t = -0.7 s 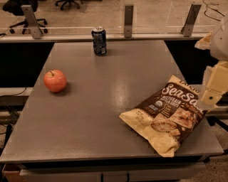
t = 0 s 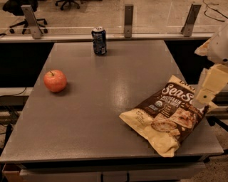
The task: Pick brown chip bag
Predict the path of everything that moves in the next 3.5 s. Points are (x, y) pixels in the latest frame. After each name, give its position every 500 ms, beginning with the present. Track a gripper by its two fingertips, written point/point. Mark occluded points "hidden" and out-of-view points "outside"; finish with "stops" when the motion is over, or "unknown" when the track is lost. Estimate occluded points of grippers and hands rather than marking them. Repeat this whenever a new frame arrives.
brown chip bag: (169, 115) (169, 115) (169, 115) (171, 109) (172, 104) (173, 99) (165, 90) (151, 69)
robot gripper: (195, 106)/(195, 52) (191, 106)/(193, 73) (186, 106)/(190, 94) (184, 100)/(188, 93) (183, 94)/(186, 91) (181, 87)/(184, 86) (173, 74)/(177, 73) (162, 53)/(166, 51)

